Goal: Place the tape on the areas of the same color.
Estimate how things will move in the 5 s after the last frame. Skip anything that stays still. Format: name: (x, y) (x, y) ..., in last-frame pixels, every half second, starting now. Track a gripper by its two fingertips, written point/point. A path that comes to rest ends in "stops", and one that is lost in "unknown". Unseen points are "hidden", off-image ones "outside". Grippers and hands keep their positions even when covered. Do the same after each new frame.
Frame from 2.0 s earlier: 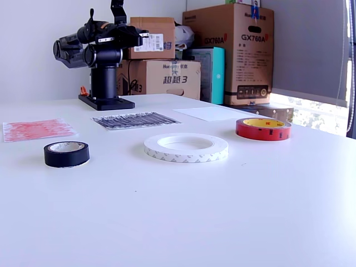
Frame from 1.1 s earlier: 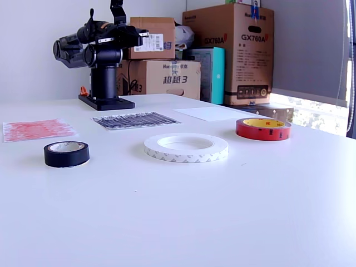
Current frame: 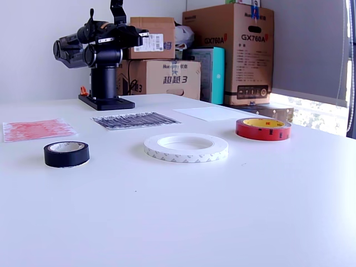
black robot gripper: (137, 42)/(141, 41) (137, 42)/(141, 41) (137, 39)/(141, 39) outside outside outside outside (259, 47)/(264, 46) (239, 80)/(245, 79) (232, 93)/(241, 92) (229, 104)/(242, 102)

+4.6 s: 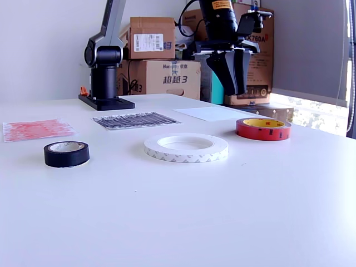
red tape roll: (263, 129) (263, 129) (263, 129) (263, 129) (264, 128) (259, 126) (216, 100) (173, 74) (121, 65) (55, 80) (22, 92)
black robot gripper: (231, 95)/(241, 93) (229, 106)/(243, 104) (227, 117)/(245, 114) (233, 127)/(250, 124) (235, 131)/(250, 128) (234, 134)/(243, 132) (189, 108)/(198, 106) (144, 81)/(153, 80) (92, 71)/(101, 70) (31, 84)/(38, 84) (0, 93)/(7, 93)

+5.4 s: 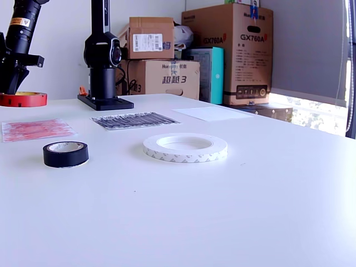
red tape roll: (22, 99) (23, 108) (32, 113) (37, 117) (33, 118) (32, 126) stops
black robot gripper: (0, 100)/(8, 100) (0, 108)/(7, 110) (8, 113)/(17, 115) (13, 117)/(21, 118) (9, 116)/(18, 118) (3, 115)/(18, 116) (0, 59)/(16, 59) (66, 34)/(91, 33) (101, 69)/(127, 66) (115, 97)/(142, 95) (134, 114)/(160, 112)

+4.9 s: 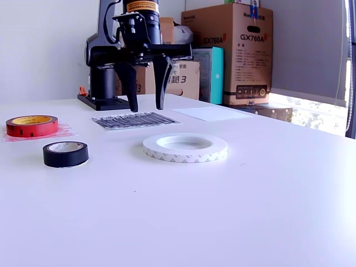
white tape roll: (186, 147) (186, 147) (186, 147) (185, 147) (183, 148) (181, 148) (182, 131) (187, 103) (236, 47) (278, 49) (261, 79)
black robot gripper: (135, 112)/(160, 110) (134, 123)/(159, 121) (130, 132)/(160, 129) (134, 134)/(164, 132) (135, 140)/(160, 138) (135, 147)/(156, 144) (136, 134)/(156, 131) (136, 108)/(158, 105) (191, 53)/(210, 49) (261, 53)/(270, 50) (254, 82)/(258, 79)

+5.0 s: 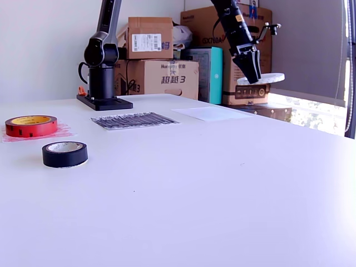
white tape roll: (261, 79) (238, 84) (222, 91) (213, 98) (211, 99) (210, 100) (212, 101) (214, 101) (213, 102) (212, 111) (212, 111)
black robot gripper: (254, 82)/(258, 79) (227, 87)/(233, 85) (207, 94)/(215, 92) (198, 102)/(206, 99) (196, 103)/(204, 101) (195, 104)/(203, 102) (197, 105)/(205, 103) (199, 106)/(207, 103) (198, 107)/(206, 105) (198, 108)/(209, 106) (205, 88)/(218, 86)

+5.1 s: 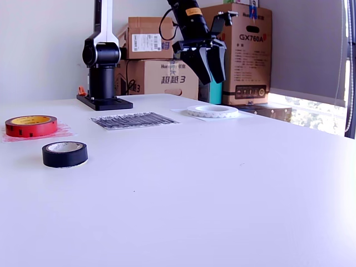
black robot gripper: (207, 83)/(220, 82) (149, 61)/(174, 61) (16, 71)/(40, 70) (3, 77)/(13, 78) (5, 77)/(25, 75) (12, 95)/(36, 93) (19, 118)/(43, 118) (26, 140)/(49, 142) (31, 144)/(55, 146) (33, 146)/(57, 147) (33, 149)/(57, 151)

